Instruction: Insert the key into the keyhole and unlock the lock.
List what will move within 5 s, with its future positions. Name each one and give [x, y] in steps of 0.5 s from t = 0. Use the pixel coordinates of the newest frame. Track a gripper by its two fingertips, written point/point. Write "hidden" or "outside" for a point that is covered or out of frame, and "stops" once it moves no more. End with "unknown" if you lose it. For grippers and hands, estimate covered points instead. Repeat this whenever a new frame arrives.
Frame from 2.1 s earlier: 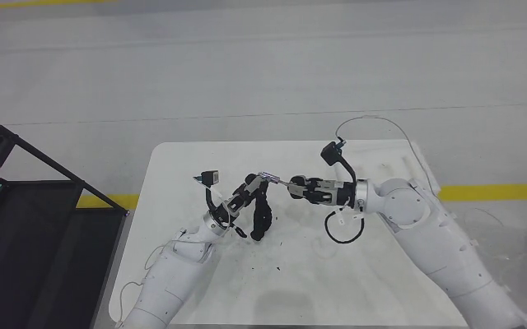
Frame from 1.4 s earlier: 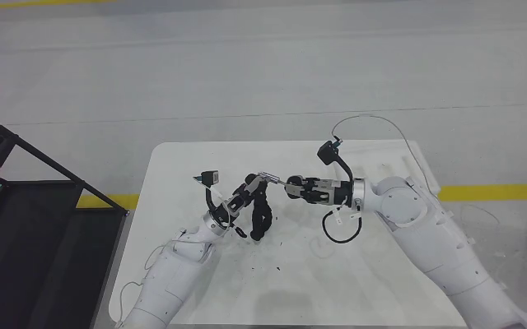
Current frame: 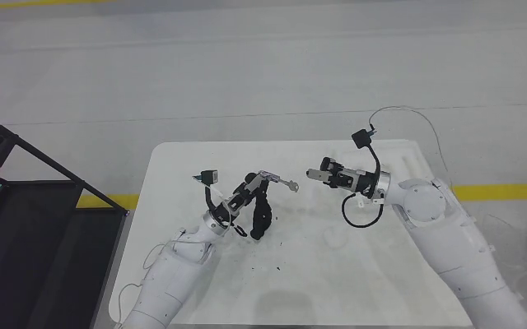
robot's right gripper: [306, 176]/[315, 167] [300, 183]/[313, 180] [288, 180]/[302, 181] [284, 176]/[296, 181] [280, 179]/[292, 184] [279, 178]/[290, 182] [280, 176]/[290, 180] [277, 174]/[288, 179] [275, 174]/[286, 177] [274, 175]/[285, 177] [277, 175]/[289, 177]

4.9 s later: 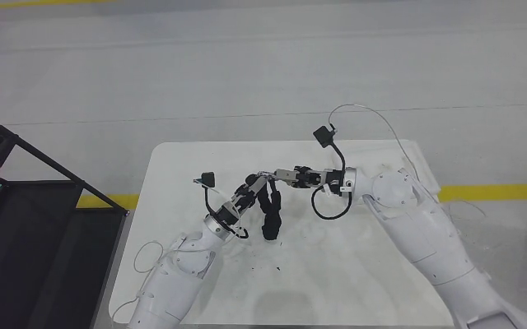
black chain lock: [270, 208] [269, 208] [263, 208] [256, 208] stops
robot's left gripper: [264, 176]/[264, 176] [264, 176]/[264, 176] [256, 177]/[256, 177] stops
robot's right gripper: [275, 175]/[287, 177] [289, 176]/[299, 178] [301, 180]/[306, 177] [300, 180]/[306, 177] [295, 206]/[299, 172] [293, 207]/[298, 175] [286, 209]/[285, 173] [279, 200]/[278, 169] [274, 193]/[273, 175] [277, 189]/[277, 175] [277, 181]/[277, 180]

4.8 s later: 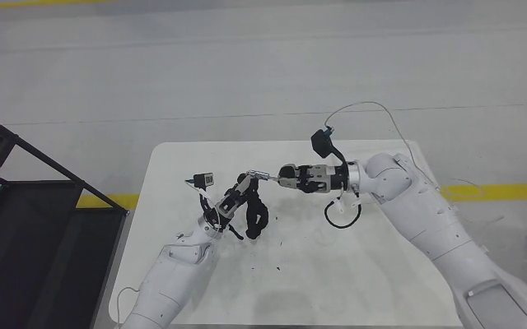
black chain lock: [257, 206] [255, 206] [253, 206] [252, 206] [251, 206] [252, 205] [249, 204] [250, 203] [250, 204] [254, 188] [263, 191]
silver key: [278, 179] [278, 181] [278, 182] [279, 182] [279, 182] [279, 179] [278, 181] [278, 183] [278, 183] [280, 164] [273, 164]
robot's left gripper: [253, 175]/[253, 175] [253, 175]/[253, 175] [253, 175]/[253, 175] [253, 175]/[253, 175] [253, 175]/[253, 175] [253, 175]/[253, 175] [253, 175]/[253, 175] [253, 175]/[253, 175] [253, 175]/[253, 175] [254, 158]/[254, 158] [251, 159]/[252, 159]
robot's right gripper: [277, 185]/[277, 178] [276, 183]/[276, 183] [278, 183]/[278, 183] [279, 180]/[279, 180] [279, 182]/[279, 183] [280, 177]/[280, 178] [276, 179]/[276, 180] [286, 168]/[275, 202] [292, 191]/[298, 177] [292, 190]/[299, 177] [286, 203]/[293, 181]

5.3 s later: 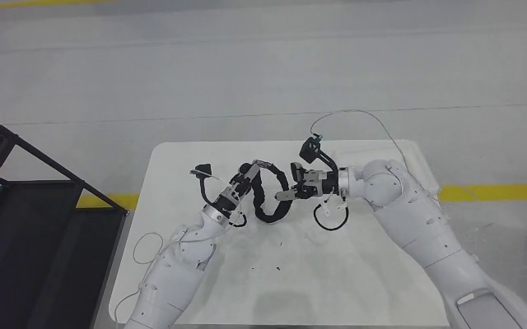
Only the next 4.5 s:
black chain lock: [270, 192] [273, 193] [273, 195] [273, 197] [282, 211] [285, 219] [287, 226] [285, 228] stops
silver key: [270, 167] [270, 169] [268, 167] [273, 173] [273, 191] [271, 195] [273, 195] stops
robot's left gripper: [256, 164]/[257, 164] [259, 167]/[259, 167] [258, 167]/[258, 167] [255, 166]/[256, 166] [258, 181]/[258, 181] [254, 191]/[255, 191] [257, 186]/[258, 185] [251, 189]/[260, 185] [236, 185]/[262, 177] [237, 184]/[263, 178]
robot's right gripper: [276, 200]/[287, 173] [264, 189]/[281, 160] [273, 172]/[274, 172] [283, 175]/[284, 175] [299, 192]/[299, 192] [303, 207]/[304, 207] [300, 202]/[300, 202] [296, 202]/[296, 202] [294, 201]/[294, 201] [285, 199]/[297, 188]

